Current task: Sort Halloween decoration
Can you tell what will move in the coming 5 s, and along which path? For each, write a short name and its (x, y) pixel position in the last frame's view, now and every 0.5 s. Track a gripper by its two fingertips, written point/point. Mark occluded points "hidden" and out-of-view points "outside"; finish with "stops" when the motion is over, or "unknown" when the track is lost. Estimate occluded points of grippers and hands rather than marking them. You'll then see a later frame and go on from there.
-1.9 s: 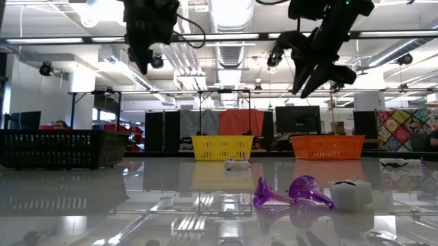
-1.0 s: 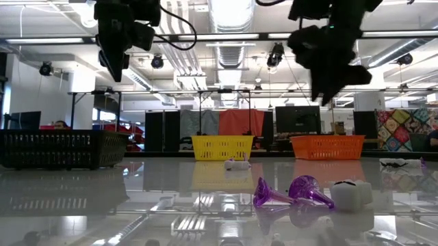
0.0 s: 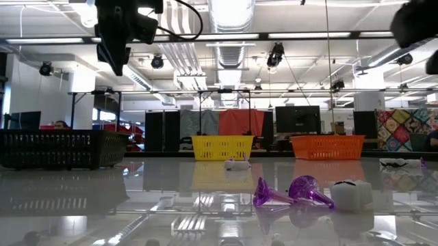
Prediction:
small purple decoration: hidden hidden hidden hidden hidden hidden (308, 94) (228, 77) (168, 76) (127, 92) (112, 101)
robot's left gripper: (119, 74)/(119, 70) (118, 74)/(119, 70) (119, 74)/(120, 70) (123, 74)/(124, 70) (125, 74)/(126, 70) (125, 74)/(125, 69) (118, 81)/(118, 77) (98, 90)/(98, 86) (104, 76)/(103, 71) (109, 91)/(108, 87) (109, 90)/(108, 86)
robot's right gripper: outside outside outside outside outside outside (295, 91)/(295, 92) (227, 76)/(227, 76) (167, 73)/(167, 73) (126, 86)/(126, 86) (113, 96)/(113, 97)

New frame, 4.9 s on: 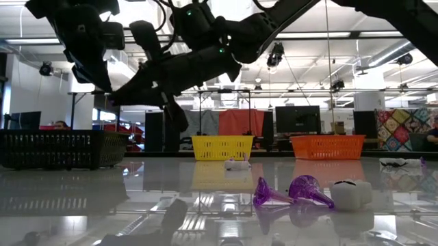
robot's right gripper: (113, 97)/(113, 97) (113, 101)/(114, 101) (111, 96)/(115, 103) (139, 86)/(144, 95) (228, 93)/(233, 97) (262, 120)/(267, 122) (261, 121)/(267, 123) (338, 126)/(342, 125) (379, 147)/(386, 145) (393, 166)/(401, 163) (402, 179)/(407, 177)

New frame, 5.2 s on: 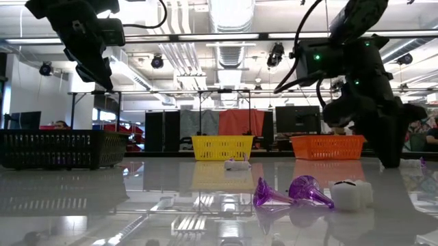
black toy spider: (392, 165) (314, 132) (254, 118) (234, 121) hidden hidden hidden hidden hidden hidden hidden
small purple decoration: (244, 161) (244, 161) (244, 161) (244, 161) (244, 161) (244, 161) (244, 161) (244, 161) (244, 161) (225, 144) (192, 117)
robot's left gripper: (110, 87)/(108, 83) (123, 83)/(122, 80) (128, 84)/(128, 81) (127, 84)/(128, 81) (127, 84)/(128, 81) (122, 85)/(122, 80) (120, 82)/(120, 77) stops
robot's right gripper: (397, 173)/(398, 173) (305, 128)/(305, 128) (240, 111)/(240, 111) (231, 126)/(232, 126) (222, 120)/(228, 124) (239, 118)/(246, 123) (241, 122)/(248, 128) (245, 148)/(253, 152) (243, 160)/(250, 162) (244, 161)/(245, 162) (210, 129)/(210, 129)

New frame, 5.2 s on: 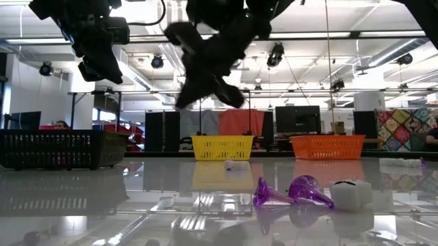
small purple decoration: (179, 106) (150, 100) (122, 94) (106, 92) (109, 95) (111, 96) (110, 92) hidden hidden hidden hidden
robot's left gripper: (120, 81)/(120, 77) (123, 85)/(123, 81) (127, 81)/(128, 77) (127, 81)/(128, 77) (128, 80)/(129, 76) (132, 77)/(133, 73) (132, 76)/(132, 72) (132, 77)/(132, 72) (116, 98)/(118, 97) (110, 120)/(112, 120) (98, 142)/(102, 143)
robot's right gripper: (180, 106)/(180, 106) (138, 73)/(138, 73) (119, 91)/(119, 91) (108, 84)/(108, 84) (114, 91)/(114, 92) (113, 90)/(115, 93) (111, 81)/(113, 84) (111, 80)/(116, 89) (150, 74)/(156, 83) (199, 57)/(205, 63) (215, 62)/(219, 67)

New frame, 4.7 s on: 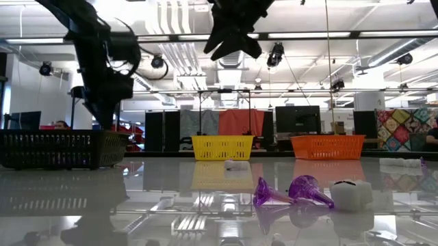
robot's left gripper: (106, 128)/(109, 128) (96, 149)/(100, 149) (111, 143)/(114, 143) (99, 153)/(105, 154) (98, 159)/(103, 160) (103, 159)/(103, 159) (143, 136)/(143, 136) (190, 116)/(190, 116) (207, 122)/(207, 122) (206, 125)/(207, 122) (187, 105)/(188, 101)
robot's right gripper: (207, 53)/(212, 59) (219, 67)/(223, 71) (225, 73)/(229, 76) (233, 81)/(237, 84) (234, 82)/(238, 85) (234, 82)/(238, 85) (243, 86)/(246, 89) (247, 81)/(251, 84) (252, 76)/(256, 79) (260, 80)/(264, 82) (278, 86)/(281, 88)

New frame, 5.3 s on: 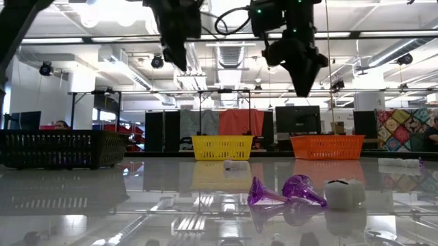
white plastic decoration: (390, 163) (390, 163) (390, 163) (390, 163) (390, 163) (358, 146) (335, 129) hidden hidden hidden hidden
robot's left gripper: (185, 73)/(185, 68) (160, 43)/(158, 38) (130, 49)/(128, 43) (129, 44)/(127, 37) (137, 42)/(136, 36) (143, 40)/(142, 34) (147, 38)/(145, 33) (147, 38)/(146, 32) (147, 40)/(147, 33) (142, 58)/(143, 52) (127, 57)/(126, 48)
robot's right gripper: (300, 95)/(304, 96) (323, 97)/(329, 97) (359, 131)/(367, 129) (389, 159)/(398, 155) (397, 172)/(401, 170) (356, 148)/(356, 148) (331, 124)/(331, 124) (329, 126)/(330, 126) (330, 134)/(333, 133) (303, 114)/(309, 114) (284, 87)/(288, 88)

